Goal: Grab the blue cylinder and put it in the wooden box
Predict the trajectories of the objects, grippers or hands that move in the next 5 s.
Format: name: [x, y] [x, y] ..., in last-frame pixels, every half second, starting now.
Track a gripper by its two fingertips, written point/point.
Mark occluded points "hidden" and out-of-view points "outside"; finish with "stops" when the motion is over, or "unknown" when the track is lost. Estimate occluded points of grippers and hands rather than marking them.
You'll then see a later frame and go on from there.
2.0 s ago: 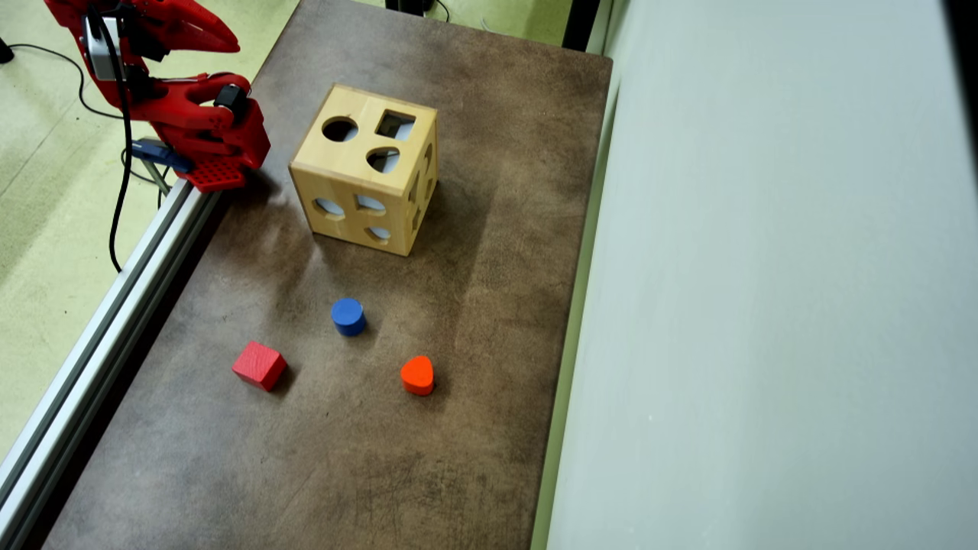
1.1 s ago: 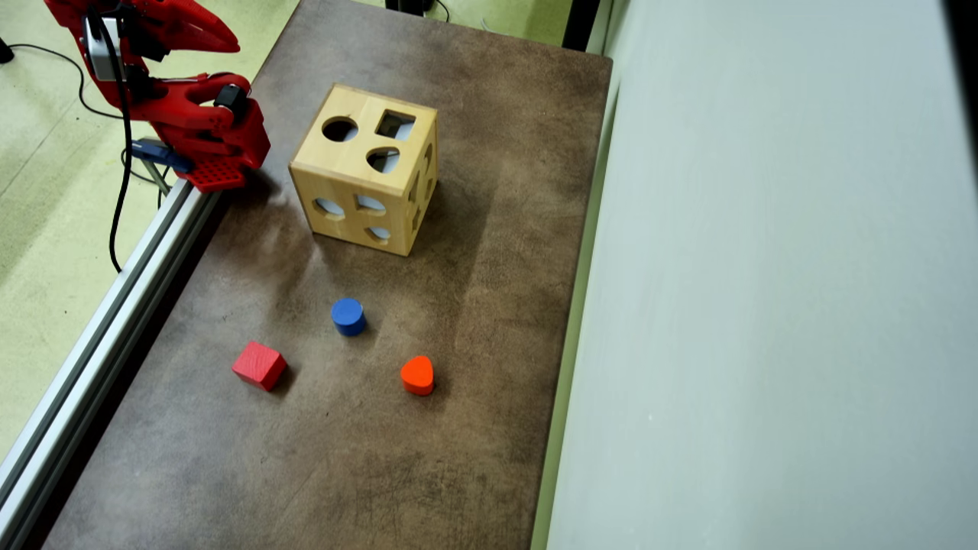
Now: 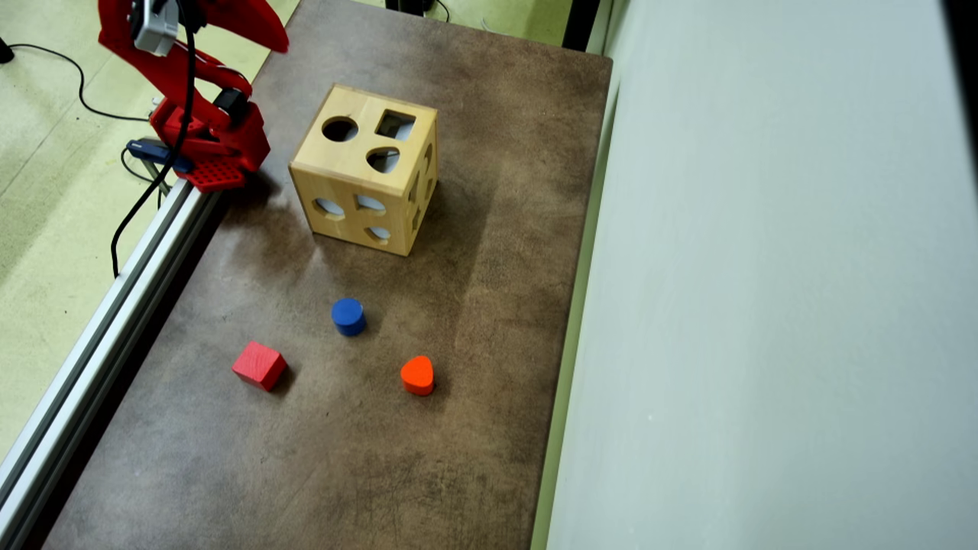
gripper: [298, 59]/[297, 59] [293, 181]/[292, 180] [303, 251]/[302, 250] [344, 270]/[344, 269] [345, 279]/[337, 271] [324, 300]/[308, 280] [326, 299]/[308, 277] [335, 304]/[317, 283] stops

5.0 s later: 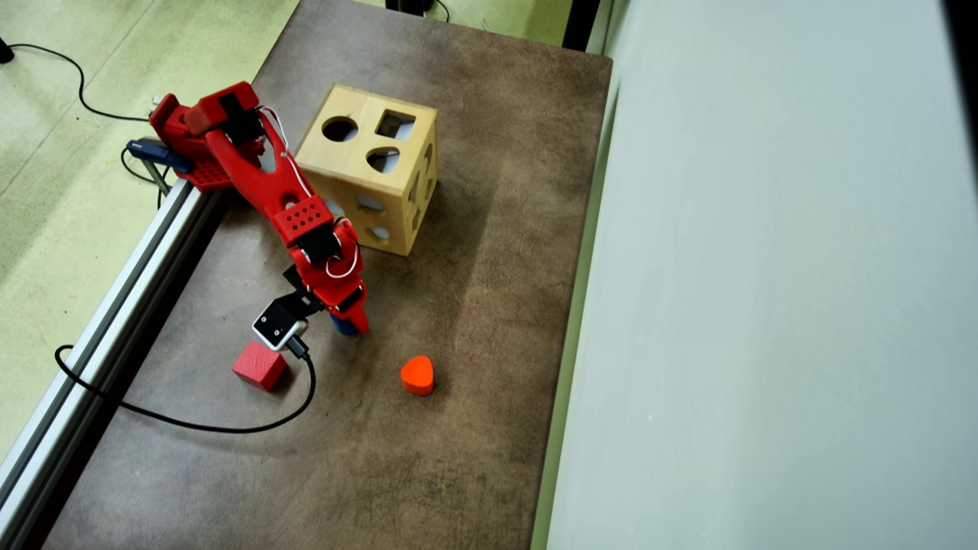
blue cylinder: [347, 316] [344, 313] [344, 313] [341, 312] [325, 270] [339, 182] [355, 126] [347, 111] [341, 111] stops
gripper: [336, 310]/[318, 289] [336, 310]/[322, 294] [335, 310]/[322, 294] [338, 310]/[325, 295] [325, 273]/[311, 258] [336, 190]/[318, 181] [354, 134]/[333, 131] [340, 117]/[317, 116] [329, 113]/[306, 113] [325, 116]/[302, 115] [333, 118]/[310, 117]

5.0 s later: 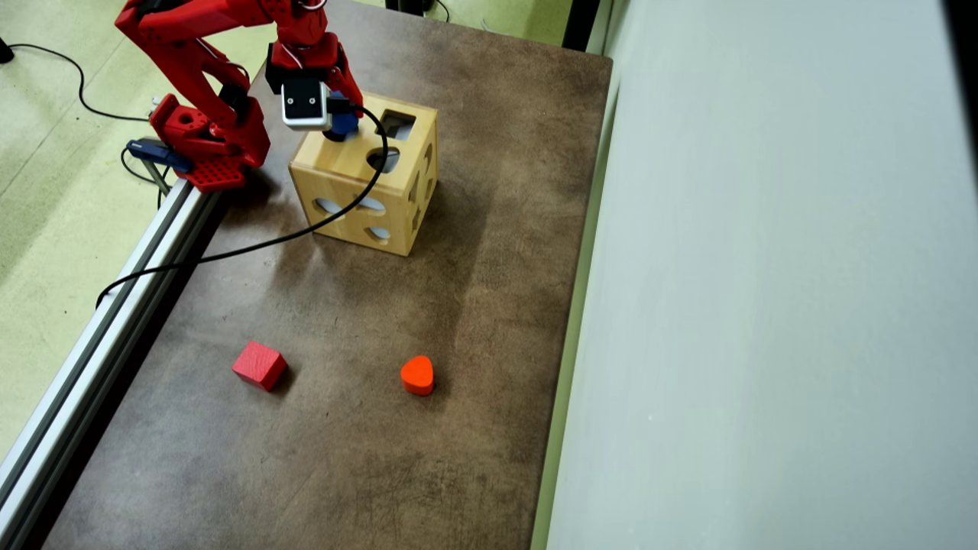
gripper: [333, 118]/[310, 117] [329, 122]/[307, 121] [328, 124]/[305, 123] [333, 125]/[303, 124] [333, 122]/[306, 122] [326, 105]/[326, 105] [296, 69]/[296, 69] [283, 76]/[283, 76] [260, 60]/[260, 60] [246, 51]/[246, 52] [246, 51]/[246, 52]

